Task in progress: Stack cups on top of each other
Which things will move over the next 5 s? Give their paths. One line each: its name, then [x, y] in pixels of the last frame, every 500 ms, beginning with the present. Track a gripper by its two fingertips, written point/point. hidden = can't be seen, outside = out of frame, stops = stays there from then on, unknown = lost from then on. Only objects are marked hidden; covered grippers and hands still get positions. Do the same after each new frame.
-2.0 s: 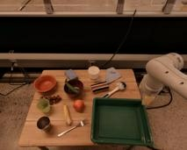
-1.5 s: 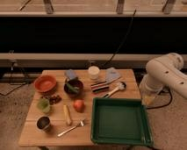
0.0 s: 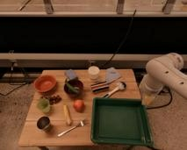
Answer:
white paper cup: [94, 73] [94, 73] [94, 73] [94, 73] [94, 73] [94, 73] [94, 73] [94, 73] [94, 73] [92, 72] [87, 75]
robot's right gripper: [144, 107]/[139, 90] [144, 107]/[139, 90] [138, 103]/[132, 86] [116, 96]/[109, 82] [104, 87]/[98, 74] [99, 85]/[93, 73] [97, 84]/[91, 72] [97, 84]/[91, 72] [96, 82]/[93, 76] [94, 78]/[93, 77] [91, 82]/[90, 81]

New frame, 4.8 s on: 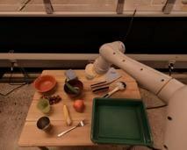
white paper cup: [91, 71] [81, 81] [71, 92] [67, 96] [64, 95] [56, 94] [48, 94] [44, 97] [41, 99] [41, 101] [41, 102]
robot's right gripper: [93, 79]/[93, 78] [85, 90]/[84, 89] [73, 102]/[72, 101] [72, 103]/[71, 102] [71, 102]/[70, 102] [63, 101]/[62, 100] [53, 99]/[52, 98] [47, 100]/[46, 100] [47, 104]/[46, 103] [51, 108]/[41, 103] [55, 109]/[36, 101]

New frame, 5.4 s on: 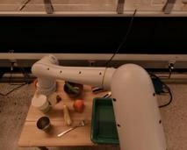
metal cup: [44, 124] [44, 124] [44, 124] [44, 124] [44, 124] [44, 124] [44, 124] [44, 124] [46, 124] [49, 120] [50, 109]
robot's right gripper: [55, 108]/[37, 99] [61, 107]/[41, 98] [62, 120]/[41, 111] [62, 126]/[40, 117] [64, 128]/[43, 120] [63, 130]/[43, 123] [63, 132]/[42, 125] [63, 133]/[43, 126] [57, 131]/[48, 129] [54, 128]/[53, 127] [57, 114]/[56, 113]

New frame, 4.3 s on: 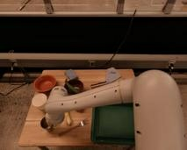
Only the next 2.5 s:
metal cup: [48, 124] [50, 113] [52, 103] [50, 95] [42, 93] [37, 94]
robot's right gripper: [54, 130]/[52, 129] [56, 121]/[54, 120] [59, 107]/[57, 106] [56, 100]/[55, 99] [48, 97]/[46, 96] [44, 100]/[39, 98]

